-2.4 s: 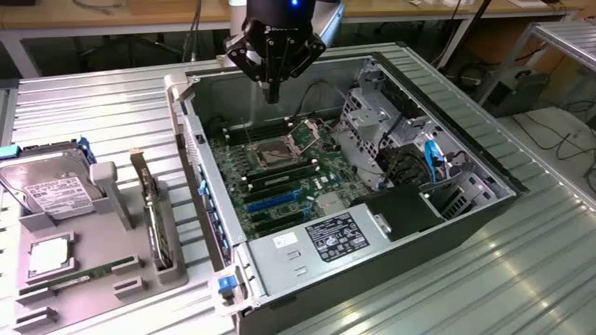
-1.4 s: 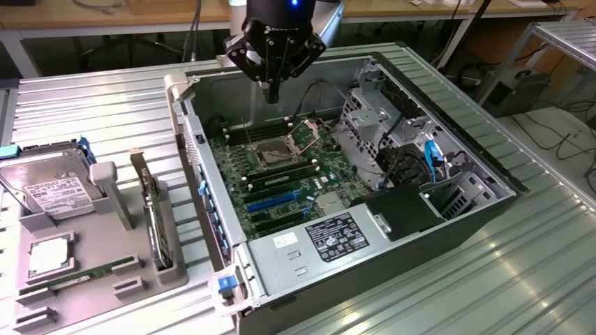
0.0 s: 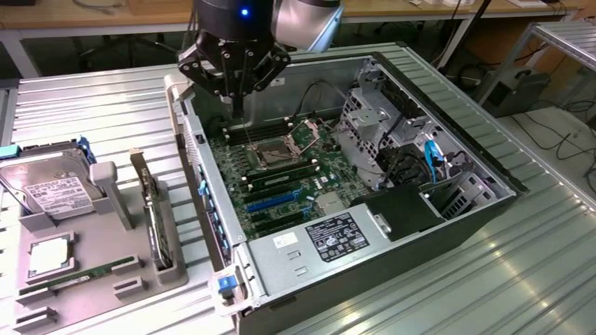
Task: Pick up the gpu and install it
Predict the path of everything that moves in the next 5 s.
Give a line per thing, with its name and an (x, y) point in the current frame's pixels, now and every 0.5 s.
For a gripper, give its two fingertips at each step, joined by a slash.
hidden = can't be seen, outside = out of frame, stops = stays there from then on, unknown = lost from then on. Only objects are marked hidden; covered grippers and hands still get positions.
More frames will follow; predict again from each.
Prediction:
black two-finger gripper: (235, 117)/(241, 116) (222, 124)/(228, 123) (208, 132)/(215, 131) (191, 140)/(199, 139) (175, 147)/(183, 146) (156, 156)/(165, 154) (137, 164)/(145, 163) (122, 173)/(131, 171) (120, 175)/(130, 173) (121, 178)/(132, 176) (122, 182)/(135, 179)

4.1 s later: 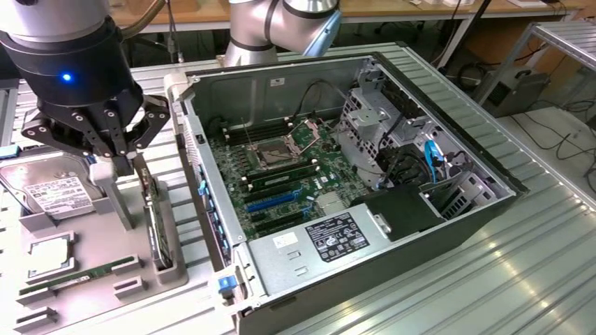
black two-finger gripper: (120, 175)/(129, 173) (121, 179)/(132, 176) (122, 183)/(135, 180) (123, 186)/(138, 183) (123, 191)/(143, 186) (122, 195)/(149, 189) (122, 200)/(154, 193) (124, 206)/(156, 198) (127, 210)/(158, 202) (129, 214)/(159, 206) (131, 217)/(160, 210)

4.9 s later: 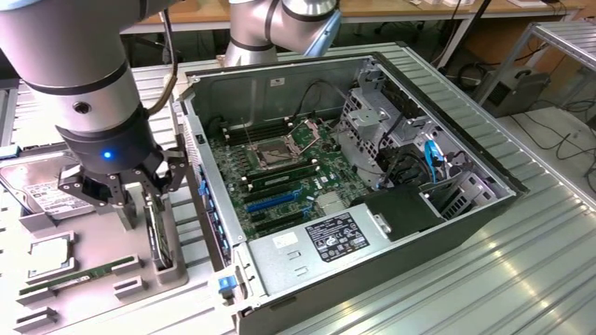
black two-finger gripper: (130, 217)/(160, 209) (131, 219)/(161, 212) (132, 221)/(161, 214) (133, 224)/(162, 216) (134, 226)/(163, 219) (134, 228)/(163, 220) (135, 229)/(164, 221) (138, 228)/(162, 222) (142, 228)/(159, 223) stops

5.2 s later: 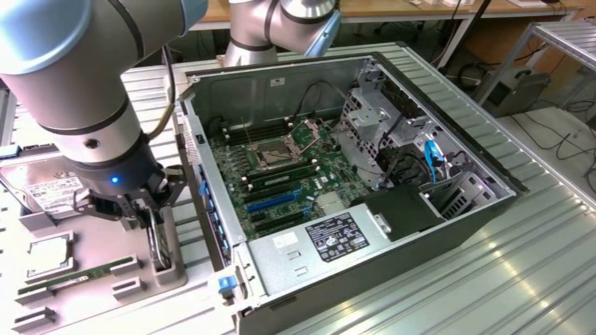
graphics card: (153, 217) (153, 216) (153, 215) (153, 214) (152, 212) (151, 209) (149, 207) (146, 199) (143, 191) (141, 181) (142, 169)
black two-finger gripper: (146, 227)/(159, 223) (147, 226)/(160, 223) (147, 226)/(160, 222) (146, 224)/(160, 220) (145, 220)/(158, 216) (143, 217)/(156, 213) (141, 213)/(155, 209) (136, 205)/(151, 201) (133, 194)/(149, 190) (129, 181)/(147, 177) (128, 167)/(147, 163)

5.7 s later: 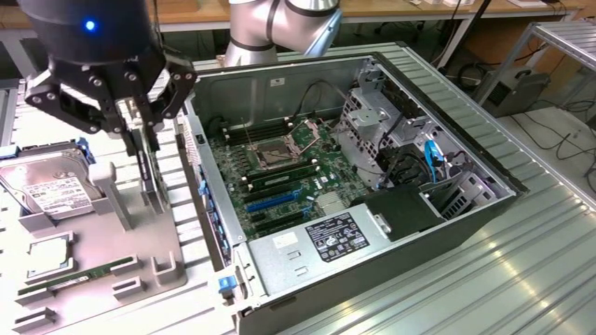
graphics card: (150, 157) (170, 147) (191, 141) (215, 140) (238, 138) (262, 137) (283, 136) (297, 136) (311, 136) (320, 136) (320, 136)
black two-finger gripper: (134, 154)/(154, 149) (156, 138)/(175, 134) (178, 129)/(196, 125) (203, 128)/(219, 125) (228, 128)/(243, 125) (253, 127)/(266, 124) (276, 127)/(287, 124) (290, 127)/(301, 124) (304, 127)/(315, 124) (313, 128)/(323, 125) (314, 128)/(324, 125)

